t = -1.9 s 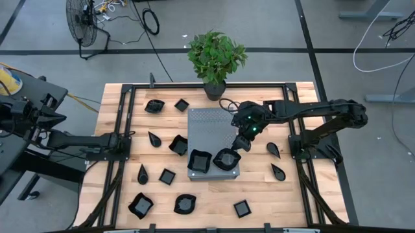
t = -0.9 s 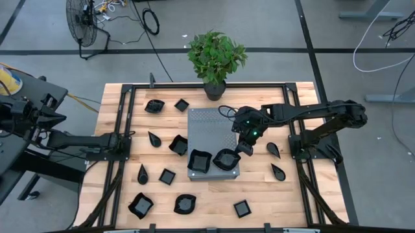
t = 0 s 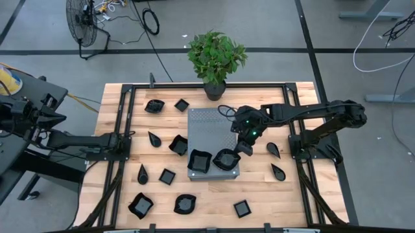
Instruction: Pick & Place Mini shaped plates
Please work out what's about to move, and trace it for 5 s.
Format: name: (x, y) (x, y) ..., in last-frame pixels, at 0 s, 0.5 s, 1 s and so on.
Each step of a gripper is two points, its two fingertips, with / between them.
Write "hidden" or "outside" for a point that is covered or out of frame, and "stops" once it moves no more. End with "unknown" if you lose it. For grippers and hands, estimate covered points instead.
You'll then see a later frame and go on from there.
robot's right gripper: (234, 153)/(234, 153) (235, 155)/(235, 155) (234, 154)/(234, 154) (235, 153)/(235, 153) (235, 154)/(235, 154) (241, 133)/(241, 133) (247, 113)/(247, 113) (248, 121)/(251, 119) (245, 118)/(251, 116) stops

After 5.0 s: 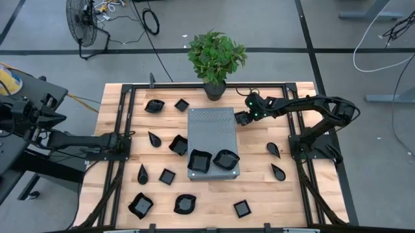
small black square dish: (241, 117) (240, 118) (240, 118) (240, 118) (241, 119) (241, 119) (241, 119) (233, 121) (225, 122) (223, 121) (222, 118)
robot's right gripper: (243, 118)/(248, 116) (244, 118)/(245, 117) (244, 118)/(244, 118) (243, 118)/(243, 118) (248, 118)/(248, 118) (253, 118)/(253, 118) (246, 117)/(246, 117) (235, 120)/(235, 120) (228, 120)/(228, 120) (225, 113)/(225, 113) (226, 116)/(226, 116)

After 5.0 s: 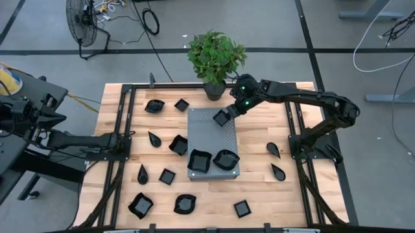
robot's right gripper: (226, 116)/(226, 116) (226, 115)/(226, 115) (226, 118)/(226, 118) (227, 116)/(227, 116) (228, 117)/(228, 117) (229, 118)/(229, 118) (228, 118)/(229, 117) (228, 117)/(228, 117) (227, 118)/(229, 117) (229, 117)/(231, 116) (242, 116)/(244, 114)

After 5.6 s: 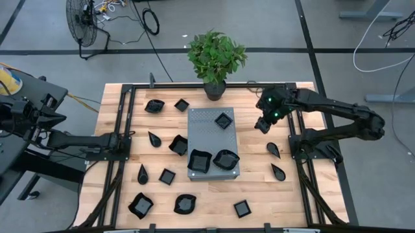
robot's right gripper: (255, 128)/(257, 125) (263, 144)/(266, 140) (273, 148)/(276, 144) (274, 153)/(277, 148) (272, 153)/(275, 148) (272, 155)/(274, 150) (277, 153)/(280, 149) (273, 157)/(277, 154) (270, 153)/(275, 152) (267, 158)/(272, 159) (275, 158)/(281, 159)

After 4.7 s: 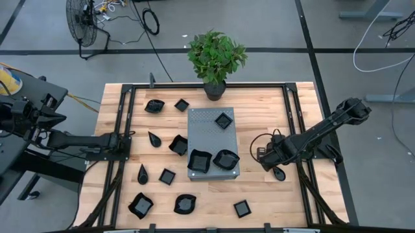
robot's right gripper: (270, 157)/(275, 158) (279, 159)/(285, 159) (278, 154)/(283, 154) (275, 152)/(280, 153) (270, 155)/(274, 155) (268, 156)/(271, 156) (263, 155)/(268, 155) (258, 152)/(264, 153) (261, 152)/(267, 152) (260, 147)/(267, 148) (260, 147)/(266, 148)

